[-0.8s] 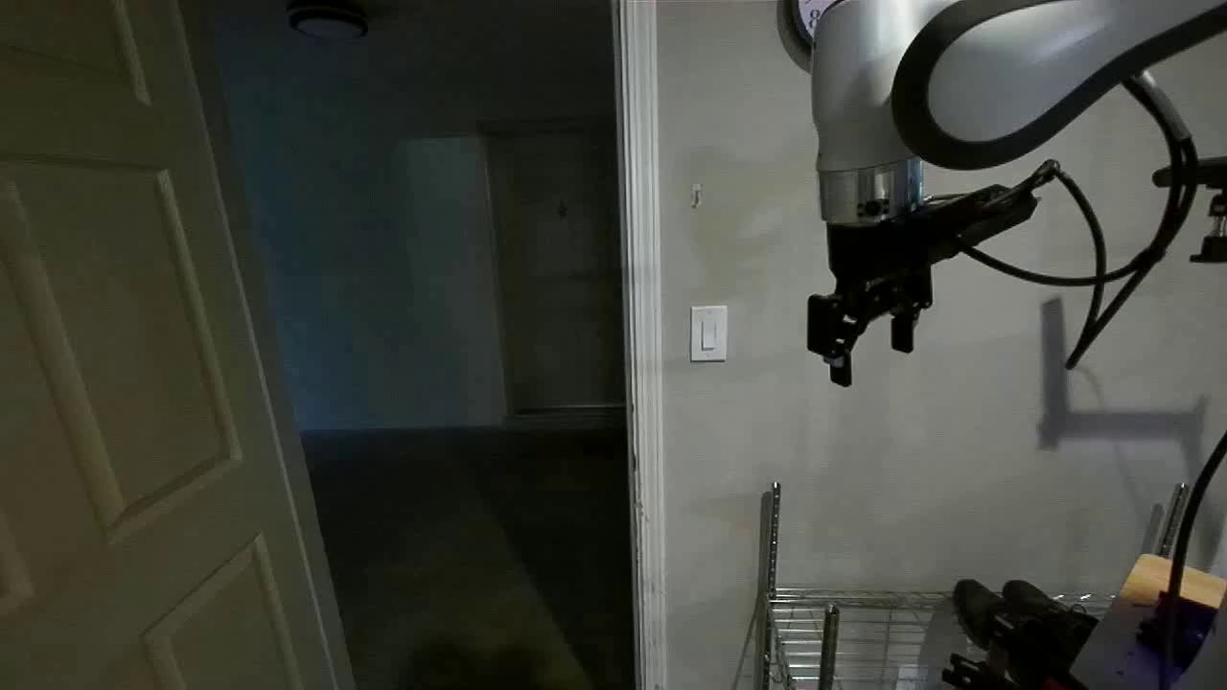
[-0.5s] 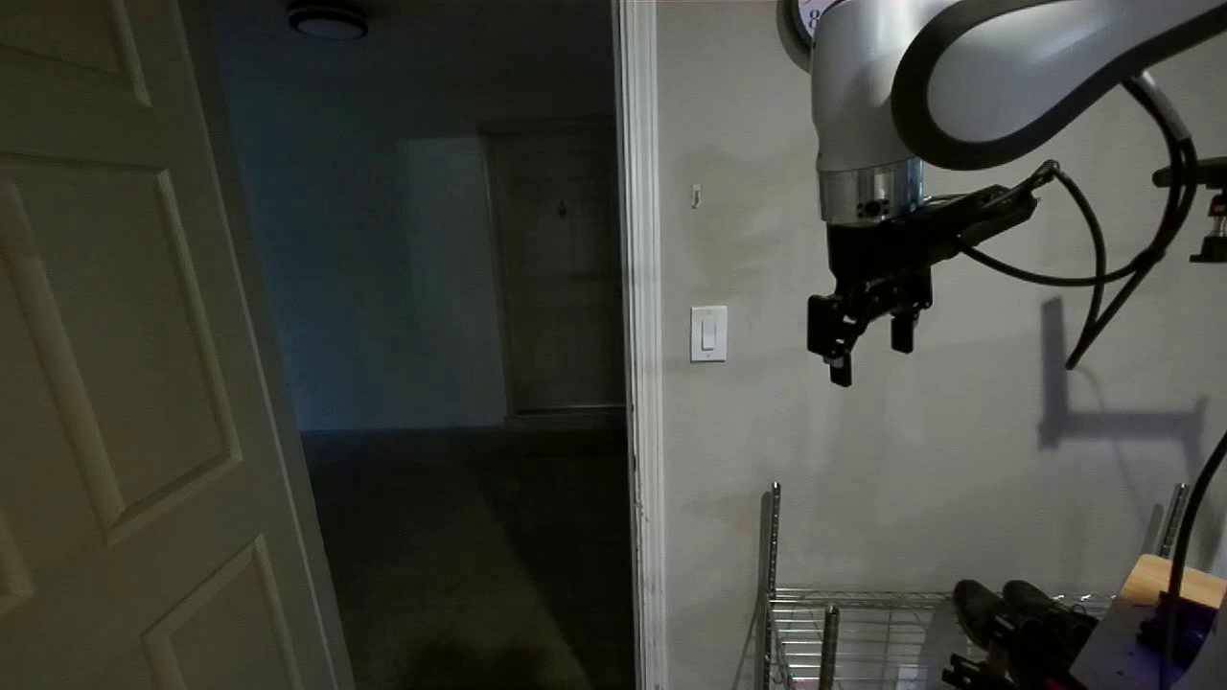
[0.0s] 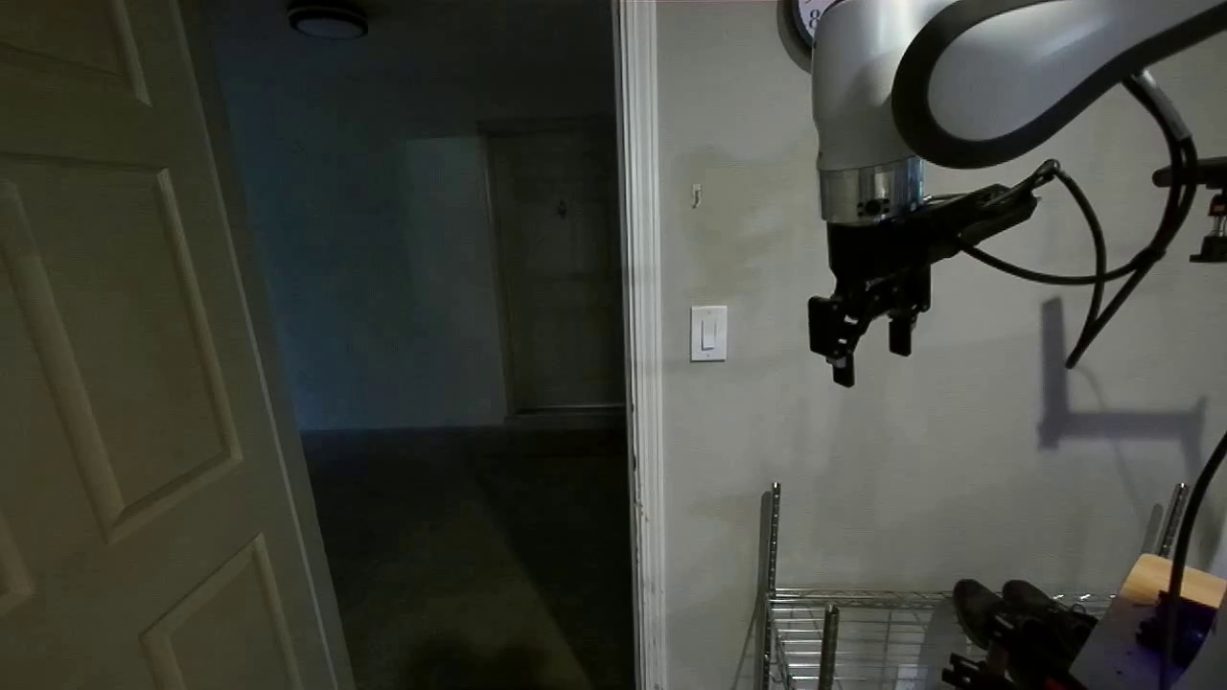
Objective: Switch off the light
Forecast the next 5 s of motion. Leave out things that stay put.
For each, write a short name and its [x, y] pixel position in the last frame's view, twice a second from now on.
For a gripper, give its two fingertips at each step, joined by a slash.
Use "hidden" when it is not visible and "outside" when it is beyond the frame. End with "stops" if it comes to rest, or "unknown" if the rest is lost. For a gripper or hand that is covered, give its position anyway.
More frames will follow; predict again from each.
black two-finger gripper: [846, 383]/[899, 355] [831, 380]/[856, 369] [796, 376]/[800, 374] [757, 369]/[763, 367] [727, 358]/[732, 357] [720, 351]/[731, 350] [713, 343]/[730, 343] [715, 341]/[728, 341] [717, 339]/[725, 339] stops

